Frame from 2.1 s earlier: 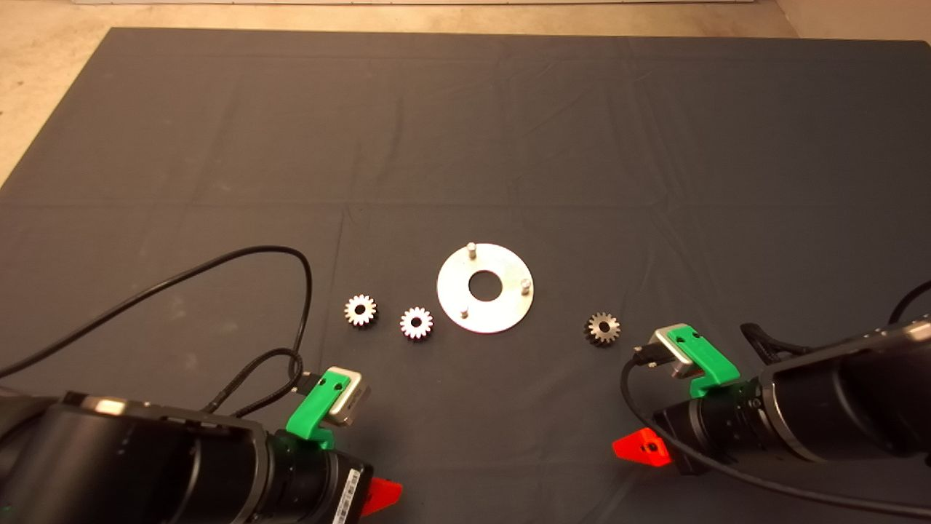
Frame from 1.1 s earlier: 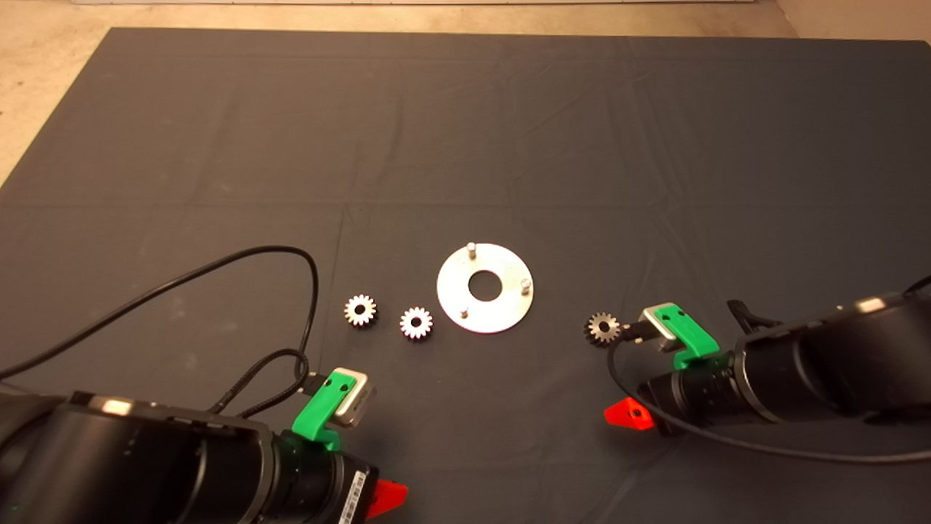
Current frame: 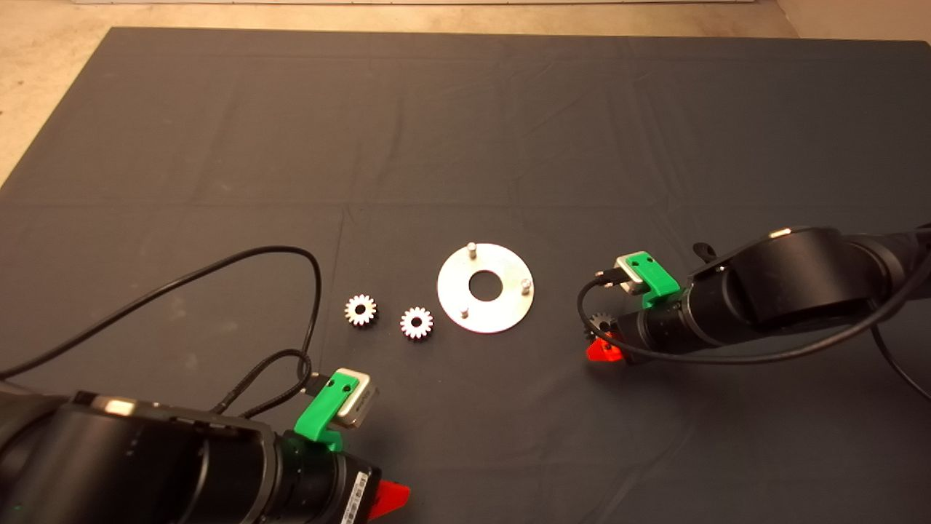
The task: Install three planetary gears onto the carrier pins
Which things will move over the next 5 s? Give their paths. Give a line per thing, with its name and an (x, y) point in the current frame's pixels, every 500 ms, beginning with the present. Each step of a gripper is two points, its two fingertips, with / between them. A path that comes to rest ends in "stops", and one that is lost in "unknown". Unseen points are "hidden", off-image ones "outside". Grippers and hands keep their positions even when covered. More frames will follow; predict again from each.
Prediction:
small steel gear: (602, 329) (602, 329) (602, 329) hidden hidden hidden hidden hidden hidden (596, 301) (566, 293)
robot's right gripper: (594, 352)/(654, 335) (597, 339)/(653, 324) (585, 332)/(633, 320) (583, 332)/(624, 322) (587, 338)/(621, 329) (588, 335)/(615, 327) (589, 333)/(613, 325) (590, 332)/(612, 325) (589, 335)/(609, 328) (589, 292)/(609, 285) (557, 292)/(576, 284)

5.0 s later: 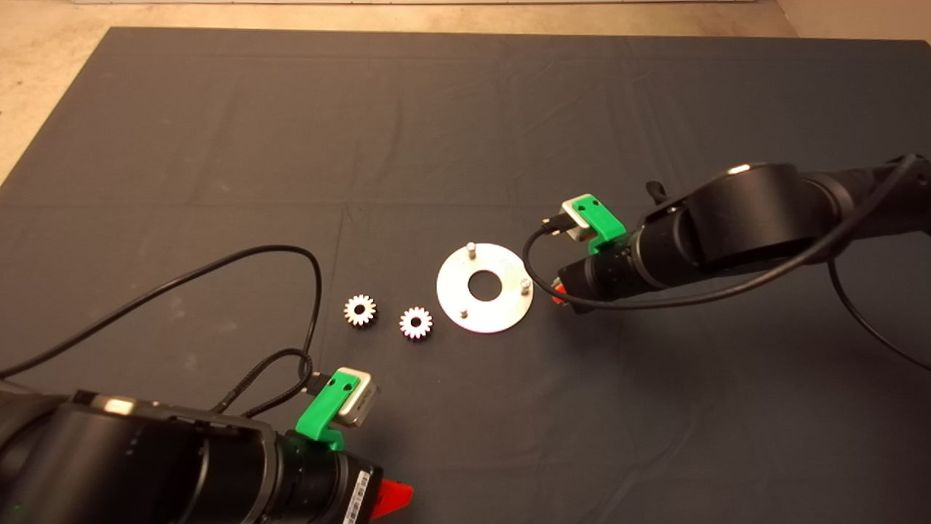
small steel gear: (566, 293) (550, 287) (534, 281) (523, 279) (519, 280) (523, 283) stops
robot's right gripper: (557, 292)/(576, 284) (521, 280)/(540, 273) (522, 282)/(542, 276) (514, 279)/(534, 273) (511, 277)/(530, 271) (515, 285)/(534, 278) stops

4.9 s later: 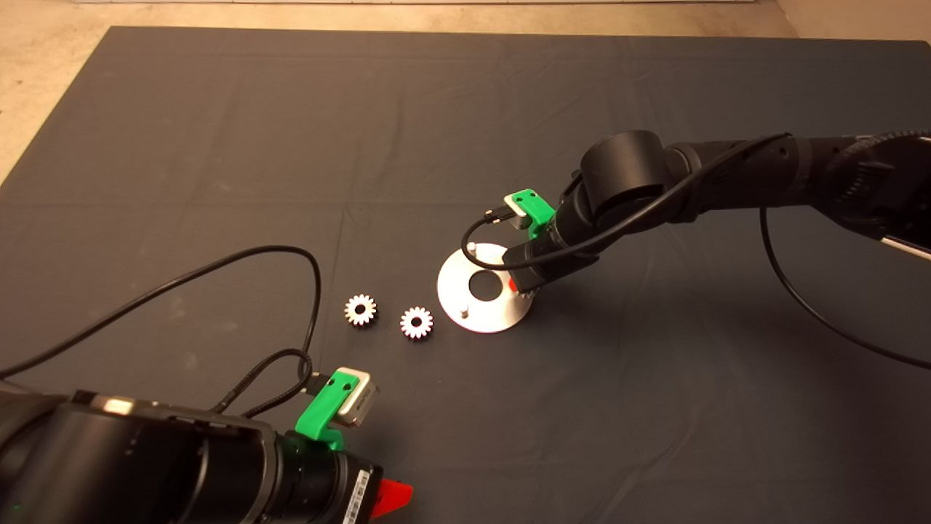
robot's left gripper: (359, 476)/(402, 493) (359, 476)/(402, 493) (359, 476)/(402, 493) (359, 476)/(402, 493) (359, 476)/(402, 493) (359, 476)/(402, 493) (357, 466)/(400, 483) (342, 427)/(380, 452) (340, 365)/(373, 396) (327, 330)/(356, 361) (323, 317)/(350, 346)
robot's right gripper: (516, 284)/(535, 277) (516, 285)/(535, 277) (515, 285)/(536, 277) (513, 283)/(537, 274) (509, 287)/(537, 275) (548, 314)/(577, 298) (646, 374)/(685, 362) stops

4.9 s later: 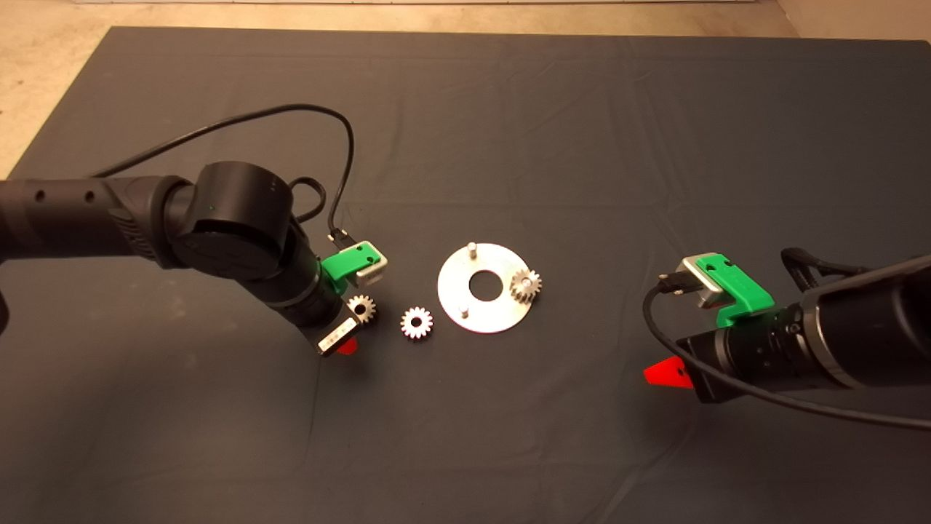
robot's left gripper: (322, 317)/(349, 346) (323, 310)/(350, 338) (341, 311)/(368, 339) (345, 309)/(372, 336) (345, 306)/(373, 332) (343, 301)/(371, 327) (344, 311)/(372, 336) (345, 307)/(373, 331) stops

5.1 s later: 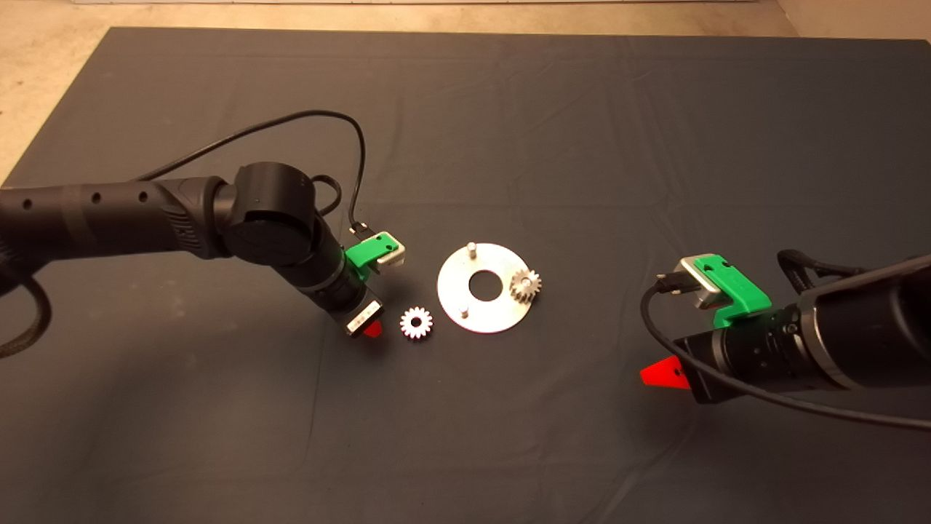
robot's left gripper: (350, 305)/(376, 329) (352, 305)/(373, 325) (354, 305)/(371, 321) (355, 306)/(370, 320) (356, 307)/(369, 319) (356, 311)/(368, 324) (372, 312)/(384, 324) (388, 304)/(398, 318) (368, 263)/(379, 278) (406, 257)/(416, 273) (431, 243)/(440, 258)

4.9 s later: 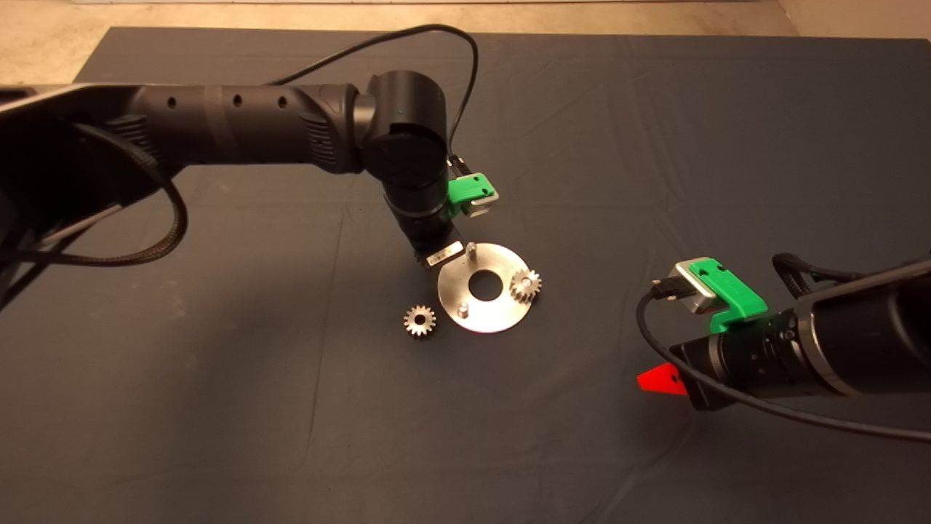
small steel gear: (429, 256) (449, 247) (468, 238) (489, 234) (495, 234) (487, 238) (476, 255) (474, 252) stops
robot's left gripper: (427, 244)/(436, 258) (447, 219)/(457, 234) (473, 227)/(483, 241) (491, 219)/(502, 233) (490, 218)/(500, 232) (485, 225)/(495, 238) (477, 241)/(487, 254) (477, 241)/(486, 255) (472, 237)/(481, 250) stops

